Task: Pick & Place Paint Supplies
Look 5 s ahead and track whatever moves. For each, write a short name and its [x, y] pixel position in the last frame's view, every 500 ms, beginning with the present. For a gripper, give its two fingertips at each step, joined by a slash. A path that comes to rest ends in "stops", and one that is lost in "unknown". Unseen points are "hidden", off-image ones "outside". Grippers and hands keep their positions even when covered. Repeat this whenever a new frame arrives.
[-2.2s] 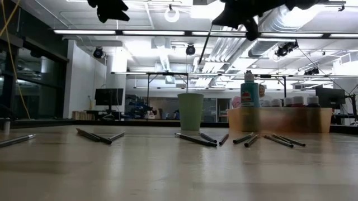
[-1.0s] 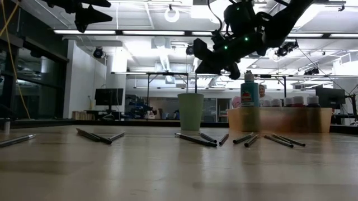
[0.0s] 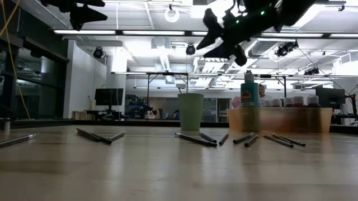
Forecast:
robot's left gripper: [106, 7]/outside [100, 8]/outside [91, 4]/outside [76, 10]/outside [72, 9]/outside [83, 24]/[79, 7] [82, 29]/[76, 13] [82, 33]/[76, 18] [81, 37]/[76, 21] stops
robot's right gripper: [196, 49]/[202, 56] [198, 46]/[203, 55] [217, 53]/[224, 62] [243, 72]/[254, 81] [261, 88]/[274, 94] [265, 97]/[280, 102] [274, 119]/[290, 121] [269, 135]/[285, 137] [263, 134]/[278, 136] [267, 135]/[275, 136] [273, 137]/[276, 137]

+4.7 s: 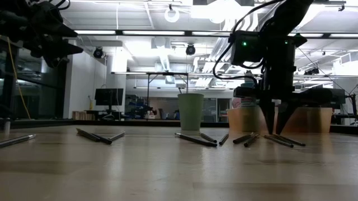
long black paintbrush: [291, 140] [293, 140] [290, 135] [276, 122] [301, 131] [300, 138] [283, 136] stops
thin black paintbrush: [282, 139] [282, 139] [270, 134] [258, 121] [283, 130] [282, 137] [267, 137] stops
thin black paintbrush: [279, 141] [276, 141] [256, 140] [253, 140] [253, 140] [255, 140] [266, 140] stops
robot's right gripper: [270, 136]/[275, 137] [273, 137]/[274, 137] [260, 127]/[260, 127] [248, 99]/[248, 99] [277, 118]/[277, 118] [252, 135]/[252, 135] [235, 131]/[235, 131] [233, 130]/[238, 133] [238, 130]/[246, 133] [238, 129]/[244, 131] [238, 128]/[243, 129]

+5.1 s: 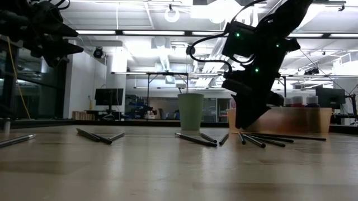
long black paintbrush: [285, 136] [285, 136] [285, 136] [285, 136] [285, 136] [284, 136] [277, 133] [257, 114] [201, 60] [201, 67] [200, 74]
robot's right gripper: [238, 128]/[243, 129] [237, 128]/[242, 129] [238, 128]/[243, 129] [239, 129]/[246, 130] [242, 138]/[248, 138] [243, 139]/[245, 139] [241, 136]/[241, 136] [228, 110]/[228, 110] [199, 41]/[200, 41] [199, 51]/[199, 51] [202, 54]/[202, 54]

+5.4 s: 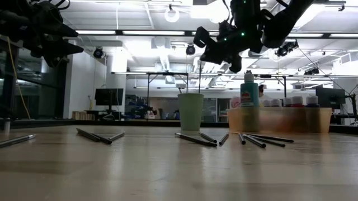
long black paintbrush: [200, 80] [195, 91] [190, 101] [187, 107] stops
robot's left gripper: [80, 39]/[75, 24] [80, 39]/[75, 24] [80, 39]/[75, 24] [80, 39]/[75, 24] [80, 39]/[75, 24] [80, 39]/[75, 24] [77, 47]/[72, 32] stops
robot's right gripper: [200, 58]/[200, 58] [197, 62]/[197, 63] [190, 55]/[195, 60] [193, 63]/[197, 69] [193, 59]/[197, 66] [217, 82]/[224, 86] [221, 110]/[229, 112] [227, 117]/[237, 118] [230, 135]/[241, 135] [229, 136]/[236, 135] [228, 136]/[231, 135]

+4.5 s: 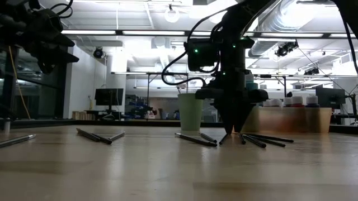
thin black paintbrush: [268, 137] [268, 137] [259, 134] [223, 96] [186, 59] [192, 77] [192, 98] [190, 101] [189, 104] [187, 107] [187, 107]
robot's right gripper: [229, 136]/[236, 135] [228, 136]/[231, 135] [223, 130]/[223, 130] [196, 67]/[196, 67] [187, 36]/[187, 36] [188, 56]/[188, 56] [191, 73]/[192, 73] [194, 76]/[202, 80] [221, 88]/[232, 93] [254, 109]/[266, 112] [262, 112]/[276, 113]

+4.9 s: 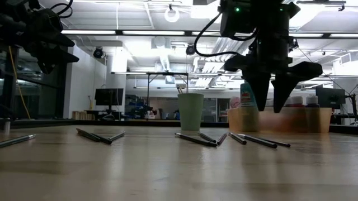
thin black paintbrush: [268, 140] [268, 140] [268, 140] [268, 140] [267, 140] [265, 140] [252, 130] [208, 84] [191, 60] [192, 80] [200, 99]
robot's right gripper: [263, 112]/[277, 113] [245, 125]/[260, 127] [238, 126]/[251, 127] [238, 134]/[251, 135] [237, 137]/[249, 138] [244, 138]/[246, 138] [235, 127]/[235, 127] [200, 59]/[200, 59] [192, 35]/[192, 35] [191, 55]/[191, 55] [201, 75]/[201, 75]

